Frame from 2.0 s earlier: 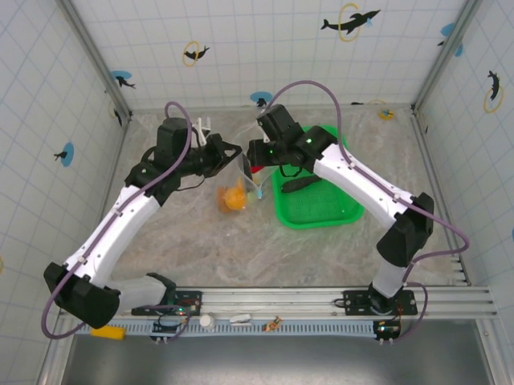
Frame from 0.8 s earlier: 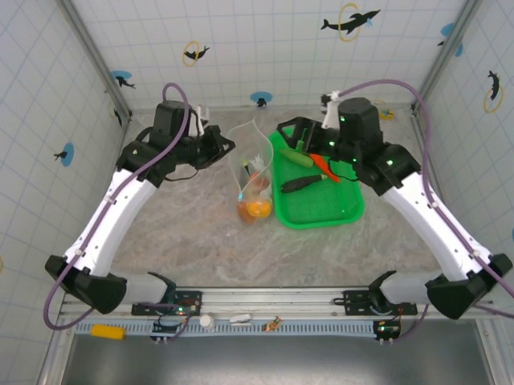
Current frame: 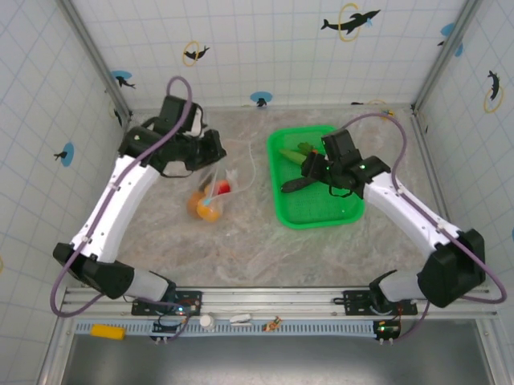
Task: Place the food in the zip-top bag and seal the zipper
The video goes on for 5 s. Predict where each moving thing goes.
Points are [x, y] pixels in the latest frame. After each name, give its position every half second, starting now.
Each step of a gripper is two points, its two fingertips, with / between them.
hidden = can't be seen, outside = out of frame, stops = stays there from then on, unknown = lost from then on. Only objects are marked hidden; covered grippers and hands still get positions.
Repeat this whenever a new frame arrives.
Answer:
clear zip-top bag: [222, 178] [227, 184] [235, 179] [235, 180] [237, 179] [240, 177] [242, 175] [244, 174] [251, 167] [239, 158] [230, 159]
dark purple eggplant: [303, 184] [303, 184] [304, 184] [306, 185] [316, 162] [298, 161] [273, 167] [248, 173] [254, 171] [242, 168] [235, 171]
red fruit: [222, 188] [226, 196] [238, 191] [238, 191] [241, 190] [244, 188] [247, 186] [250, 184] [258, 179] [246, 168] [236, 168]
large yellow-orange fruit: [209, 209] [213, 213] [225, 209] [226, 210] [228, 209] [233, 208] [238, 207] [243, 206] [254, 201] [245, 193] [234, 193]
small orange fruit: [210, 192] [212, 197] [222, 194] [222, 194] [226, 194] [230, 193] [233, 192] [237, 191] [245, 190] [232, 182] [222, 181]
brown potato: [197, 205] [197, 205] [207, 205] [207, 205] [211, 205] [216, 204] [220, 204] [225, 204] [237, 201] [228, 196] [216, 196]
dark gray-purple eggplant: [207, 180] [210, 185] [220, 182] [221, 182] [224, 182] [227, 181] [230, 181] [232, 180] [240, 176] [225, 169] [215, 168]
robot's left gripper: [225, 154]/[225, 154] [240, 162]/[240, 162] [242, 153]/[242, 153] [240, 156]/[240, 156] [243, 152]/[243, 152] [245, 151]/[245, 151] [248, 145]/[248, 145] [248, 144]/[248, 144] [244, 137]/[244, 137] [228, 132]/[228, 132] [224, 144]/[224, 144]
robot's right gripper: [303, 165]/[325, 173] [307, 174]/[321, 186] [312, 173]/[320, 184] [313, 176]/[317, 182] [322, 145]/[328, 150] [287, 112]/[292, 112] [261, 138]/[266, 137] [255, 143]/[272, 144] [299, 122]/[314, 127] [292, 154]/[311, 156] [284, 154]/[300, 154]

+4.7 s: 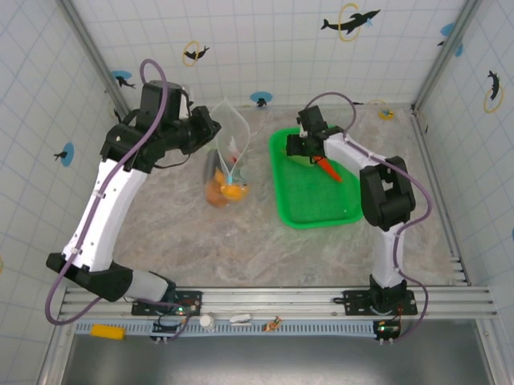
clear zip-top bag: [227, 154] [231, 162] [235, 171] [239, 179] stops
dark purple eggplant: [234, 166] [237, 174] [240, 183] [243, 191] stops
light green cucumber: [298, 158] [301, 155] [303, 152] [306, 149] [280, 146] [265, 145] [257, 163] [252, 175] stops
red fruit: [234, 163] [238, 172] [242, 180] [246, 189] [246, 188] [246, 187] hidden hidden hidden hidden hidden
large yellow-orange fruit: [234, 189] [234, 196] [234, 203] [234, 210] stops
small orange fruit: [220, 177] [223, 183] [226, 188] [229, 194] stops
brown potato: [216, 193] [216, 197] [216, 201] [215, 205] stops
dark gray-purple eggplant: [212, 165] [217, 171] [222, 176] [226, 181] stops
robot's left gripper: [220, 127]/[220, 127] [231, 152]/[231, 152] [233, 150]/[233, 150] [241, 157]/[241, 157] [245, 150]/[245, 150] [245, 150]/[245, 150] [247, 147]/[247, 147] [247, 147]/[247, 147] [245, 150]/[245, 150] [242, 154]/[242, 154] [236, 153]/[236, 153]
robot's right gripper: [287, 148]/[306, 148] [287, 163]/[302, 163] [293, 163]/[301, 163] [300, 143]/[308, 145] [263, 130]/[270, 129] [262, 140]/[270, 140] [255, 143]/[268, 145] [265, 132]/[278, 134] [304, 153]/[321, 156] [304, 154]/[325, 152] [314, 160]/[324, 158]

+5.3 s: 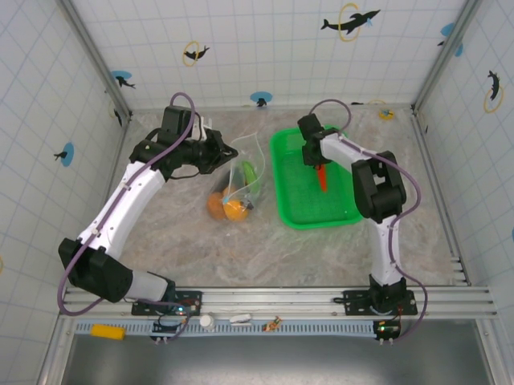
clear zip-top bag: [239, 176] [238, 176] [238, 176] [238, 175] [239, 175] [239, 175] [239, 180] [247, 197] stops
dark purple eggplant: [243, 189] [243, 189] [243, 189] [243, 189] [243, 189] [243, 189] [244, 193] [249, 205] stops
light green cucumber: [251, 176] [250, 176] [249, 175] [248, 174] [248, 174] [247, 174] [248, 178] [259, 193] [259, 194] hidden hidden
orange carrot with green leaves: [320, 167] [297, 149] [273, 132] [261, 151] [254, 166] [253, 171] [253, 177] [265, 198] [264, 200] hidden hidden
robot's left gripper: [236, 153]/[236, 153] [236, 152]/[236, 152] [237, 150]/[237, 150] [238, 145]/[238, 145] [238, 146]/[238, 146] [235, 146]/[235, 146] [240, 154]/[240, 154] [256, 176]/[256, 176] [253, 180]/[253, 180] stops
robot's right gripper: [315, 158]/[323, 157] [295, 133]/[304, 132] [268, 119]/[276, 114] [250, 131]/[258, 128] [246, 145]/[261, 140] [281, 122]/[296, 122] [275, 142]/[289, 141] [264, 155]/[277, 154] [265, 202]/[268, 187] [257, 216]/[256, 203] [252, 213]/[251, 208]

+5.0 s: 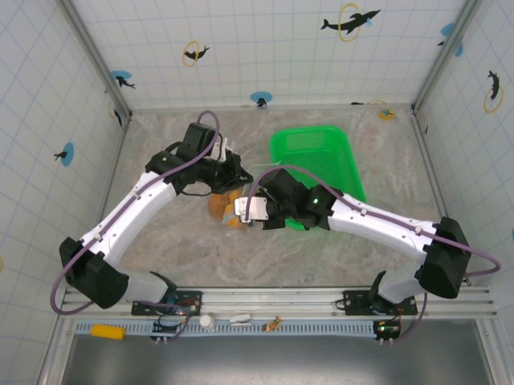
clear zip-top bag: [245, 197] [246, 193] [249, 172] [250, 172] [251, 173] [251, 174] [253, 182] [253, 185] [253, 185] [252, 185] [249, 187]
dark purple eggplant: [249, 206] [247, 203] [239, 184] [239, 185] [239, 186] [239, 187] [242, 195] stops
orange carrot with green leaves: hidden hidden [259, 173] [260, 175] [261, 176] [262, 178] [262, 187] stops
large yellow-orange fruit: [234, 215] [232, 213] [229, 202] [230, 202] [230, 203] [231, 203] [232, 210] [233, 214] [233, 214] [230, 214] [229, 216]
robot's left gripper: [252, 179]/[252, 179] [228, 148]/[242, 141] [208, 153]/[222, 160] [218, 175]/[231, 187] [229, 170]/[234, 176] [234, 170]/[234, 170] [239, 181]/[239, 181] [242, 187]/[242, 187] [242, 188]/[242, 188] [241, 187]/[241, 187] [232, 177]/[232, 177]
robot's right gripper: [252, 214]/[251, 208] [249, 196]/[249, 196] [254, 166]/[254, 165] [253, 169]/[253, 169] [252, 170]/[252, 170] [252, 172]/[255, 166] [244, 189]/[245, 172] [247, 191]/[247, 177] [243, 187]/[243, 182] [243, 184]/[243, 181] [243, 174]/[243, 171]

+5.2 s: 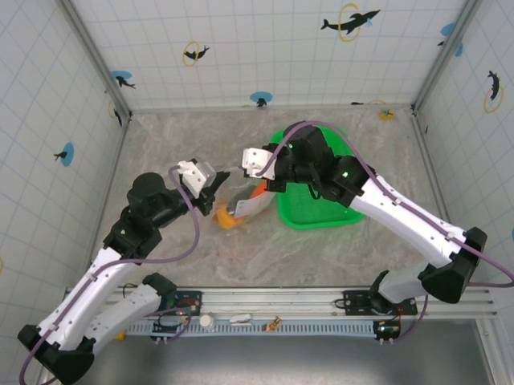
clear zip-top bag: [248, 188] [239, 181] [233, 177] [225, 174] [219, 175] [237, 191] [237, 190] [236, 189] stops
green plastic basket: [317, 177] [317, 177] [317, 177] [317, 177] [317, 177] [317, 177] [317, 177] [313, 177] [309, 177] stops
dark purple eggplant: [239, 199] [229, 195] [223, 194] [213, 192] [206, 189] [226, 192] [227, 193] [228, 195] stops
orange carrot with green leaves: [260, 188] [253, 186] [248, 185] [236, 180] [226, 176] [247, 185] stops
red fruit: hidden hidden [238, 205] [228, 202] [213, 194] [222, 189] hidden [221, 188] stops
large yellow-orange fruit: [229, 217] [214, 207] [206, 203] [199, 205] [193, 204] [212, 210] [213, 210] stops
small orange fruit: hidden hidden [225, 209] [216, 209] [201, 201] [210, 193] stops
brown potato: [224, 212] [209, 205] [201, 202] [204, 204] hidden [194, 205] stops
robot's left gripper: [228, 173]/[228, 173] [211, 157]/[211, 157] [192, 147]/[192, 147] [182, 145]/[182, 145] [206, 148]/[206, 148] [246, 223]/[255, 229] [258, 202]/[276, 219] [203, 165]/[231, 172] [153, 208]/[180, 203] [155, 203]/[181, 198] [154, 201]/[181, 197]
robot's right gripper: [246, 168]/[247, 166] [259, 159]/[260, 156] [284, 155]/[285, 153] [285, 158]/[294, 147] [288, 157]/[300, 146] [299, 159]/[313, 150] [358, 147]/[379, 151] [369, 179]/[391, 182] [353, 190]/[374, 191] [361, 202]/[382, 206] [356, 198]/[383, 201]

